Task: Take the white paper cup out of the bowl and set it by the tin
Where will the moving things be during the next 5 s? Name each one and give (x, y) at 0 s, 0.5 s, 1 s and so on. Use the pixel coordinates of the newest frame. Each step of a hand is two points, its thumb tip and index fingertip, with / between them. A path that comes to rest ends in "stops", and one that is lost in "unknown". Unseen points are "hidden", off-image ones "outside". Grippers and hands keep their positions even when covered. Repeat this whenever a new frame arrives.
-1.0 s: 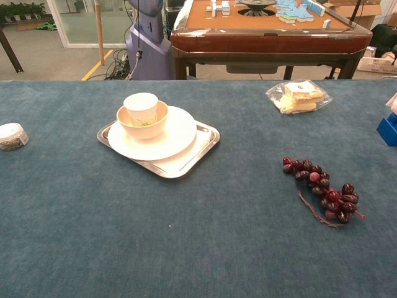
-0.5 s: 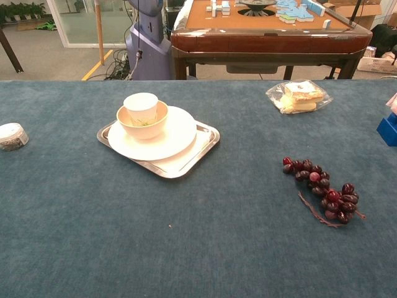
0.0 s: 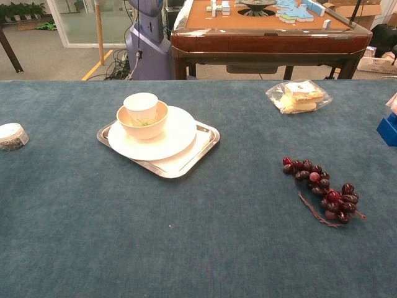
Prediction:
white paper cup: (143, 113) (143, 113) (143, 113) (143, 113) (143, 113) (143, 113) (143, 113) (143, 113) (142, 113) (137, 111) (136, 107)
left robot hand: outside (48, 106)/(66, 66) (84, 103)/(97, 76) (114, 105)/(121, 85) (125, 110)/(130, 93) (135, 116)/(141, 99) (136, 119)/(141, 104) (131, 122)/(136, 108) (135, 117)/(135, 109) (135, 116)/(133, 110) (134, 112)/(132, 107)

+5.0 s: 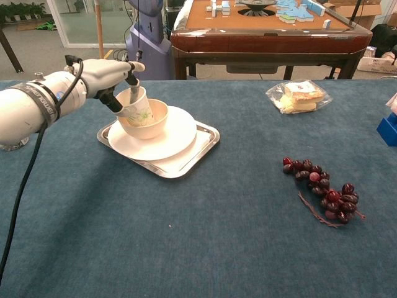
white paper cup: (136, 107) (127, 83) (78, 70) (52, 92) (39, 114) (35, 126) (37, 127) stops
left robot hand: (134, 112)/(132, 107) (125, 84)/(122, 78) (76, 72)/(72, 66) (50, 94)/(46, 88) (38, 116)/(34, 111) (33, 128)/(33, 121) (31, 131)/(45, 111) (14, 119)/(35, 87) (0, 106)/(11, 67) outside outside

